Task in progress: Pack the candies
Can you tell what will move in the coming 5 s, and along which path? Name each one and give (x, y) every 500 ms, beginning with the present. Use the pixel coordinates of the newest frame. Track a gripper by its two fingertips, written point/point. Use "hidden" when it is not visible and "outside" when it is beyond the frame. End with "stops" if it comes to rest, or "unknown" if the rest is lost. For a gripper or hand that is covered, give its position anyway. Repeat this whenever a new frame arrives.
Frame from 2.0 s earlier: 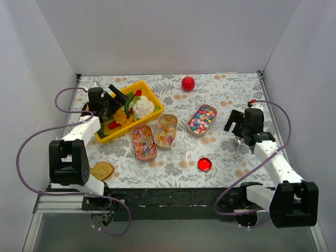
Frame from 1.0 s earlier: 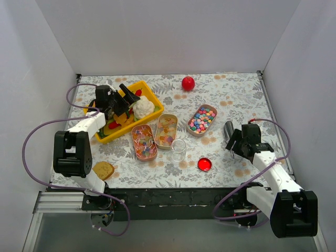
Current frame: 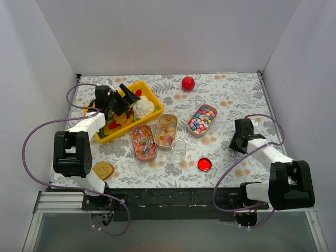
metal scoop: (238, 138) (237, 136) (227, 113) (207, 114) (198, 118) (196, 120) (197, 121) (197, 122) (198, 121) (200, 118) (203, 116)
robot's left gripper: (129, 108)/(140, 98) (129, 108)/(140, 98) (132, 106)/(143, 97) (135, 106)/(147, 98) (134, 108)/(146, 100) (132, 111)/(145, 103) (127, 107)/(141, 100) (125, 109)/(139, 101) (123, 109)/(138, 102) (122, 110)/(136, 102) (120, 110)/(135, 103)
robot's right gripper: (234, 147)/(239, 149) (235, 146)/(235, 146) (223, 123)/(223, 123) (205, 122)/(205, 122) (193, 127)/(193, 127) (191, 128)/(191, 128) (189, 129)/(189, 129) (187, 131)/(187, 131) (190, 127)/(190, 127) (195, 126)/(195, 126) (199, 124)/(199, 124)

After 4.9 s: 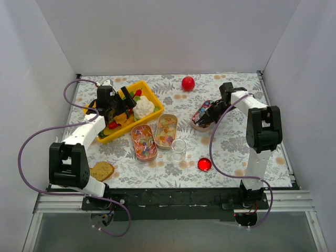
metal scoop: (203, 117) (205, 114) (207, 112) (208, 112) (208, 112) (209, 113) (206, 116) (201, 123) (194, 141) (187, 149) (181, 150)
robot's left gripper: (121, 110)/(136, 103) (120, 111)/(135, 103) (119, 110)/(134, 103) (119, 111)/(134, 103) (119, 111)/(134, 103) (121, 111)/(136, 104) (127, 107)/(142, 101) (134, 111)/(148, 105) (146, 121)/(161, 118) (138, 134)/(153, 135) (140, 127)/(155, 128)
robot's right gripper: (197, 124)/(197, 124) (202, 123)/(202, 123) (204, 122)/(204, 122) (205, 124)/(205, 124) (207, 125)/(207, 125) (212, 125)/(212, 125) (208, 127)/(208, 127) (204, 135)/(204, 135) (200, 156)/(200, 156) (188, 159)/(188, 159) (186, 162)/(186, 162)

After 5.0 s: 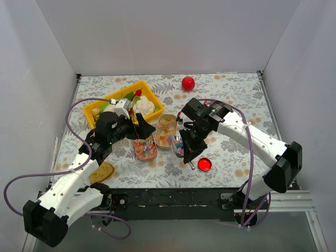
metal scoop: (181, 150) (184, 152) (184, 153) (184, 153) (184, 154) (184, 152) (184, 151) (183, 150) (183, 146) (188, 132) (200, 123)
robot's left gripper: (140, 127)/(155, 128) (157, 130)/(169, 133) (160, 135)/(173, 140) (164, 137)/(177, 141) (166, 139)/(179, 144) (165, 138)/(179, 143) (165, 137)/(179, 142) (164, 136)/(179, 141) (164, 132)/(179, 137) (154, 114)/(172, 115) (149, 115)/(167, 115)
robot's right gripper: (186, 162)/(186, 162) (189, 164)/(189, 164) (189, 165)/(189, 165) (189, 165)/(189, 165) (189, 166)/(189, 166) (190, 161)/(190, 161) (189, 157)/(189, 157) (188, 153)/(188, 153) (187, 152)/(187, 152) (195, 130)/(195, 130) (206, 117)/(206, 117)

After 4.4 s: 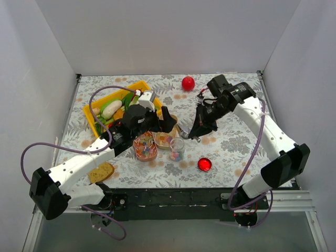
metal scoop: (187, 133) (198, 124) (210, 115) (218, 114) (217, 122) (217, 123) (209, 132) (203, 140) (195, 142) stops
oval tin of colourful star candies: (207, 115) (207, 115) (208, 115) (208, 115) (208, 115) (203, 119) (198, 129) (197, 133) stops
robot's left gripper: (158, 118)/(176, 120) (148, 114)/(167, 115) (172, 109)/(187, 111) (189, 113)/(199, 115) (196, 111)/(203, 114) (194, 117)/(196, 117) (186, 130)/(190, 132) (183, 135)/(185, 135) stops
robot's right gripper: (190, 137)/(190, 137) (204, 117)/(204, 117) (213, 113)/(213, 113) (218, 121)/(218, 121) (219, 130)/(219, 130) (218, 130)/(218, 130) (211, 138)/(211, 138) (205, 146)/(205, 146) (199, 146)/(199, 146) stops

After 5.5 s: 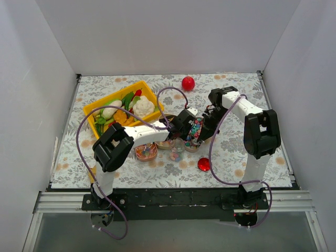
metal scoop: (196, 138) (196, 135) (196, 134) (196, 133) (197, 131) (198, 128) (201, 127) (196, 133) (183, 147) (180, 155) (179, 156)
robot's left gripper: (183, 135)/(184, 135) (183, 135)/(184, 135) (183, 135)/(184, 136) (183, 135)/(184, 136) (184, 135)/(184, 136) (184, 132)/(188, 134) (180, 121)/(192, 126) (152, 104)/(168, 105) (146, 107)/(161, 106) (146, 113)/(160, 112) (146, 114)/(161, 113)
robot's right gripper: (199, 143)/(199, 143) (198, 142)/(198, 142) (197, 142)/(197, 142) (197, 142)/(197, 142) (198, 143)/(198, 143) (201, 138)/(201, 138) (204, 138)/(204, 138) (198, 141)/(198, 141) (187, 159)/(187, 159) (185, 170)/(185, 170) (184, 172)/(184, 172)

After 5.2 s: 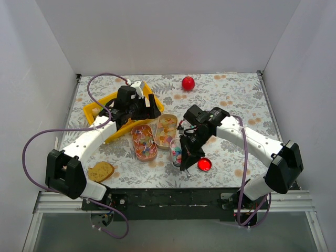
metal scoop: (178, 156) (179, 154) (178, 155) (178, 154) (177, 148) (199, 123) (199, 132) (196, 139) (190, 141) (192, 136) (195, 132)
robot's left gripper: (146, 115)/(160, 113) (146, 115)/(160, 113) (146, 115)/(160, 113) (146, 115)/(160, 113) (144, 115)/(160, 113) (141, 113)/(158, 111) (139, 114)/(156, 113) (138, 117)/(156, 115) (137, 119)/(155, 117) stops
robot's right gripper: (182, 170)/(182, 170) (181, 166)/(181, 166) (180, 166)/(180, 166) (179, 164)/(179, 164) (179, 154)/(179, 154) (198, 133)/(198, 133) (202, 145)/(202, 145) (195, 151)/(195, 151) (189, 150)/(189, 150) (191, 143)/(191, 143) (194, 141)/(194, 141)

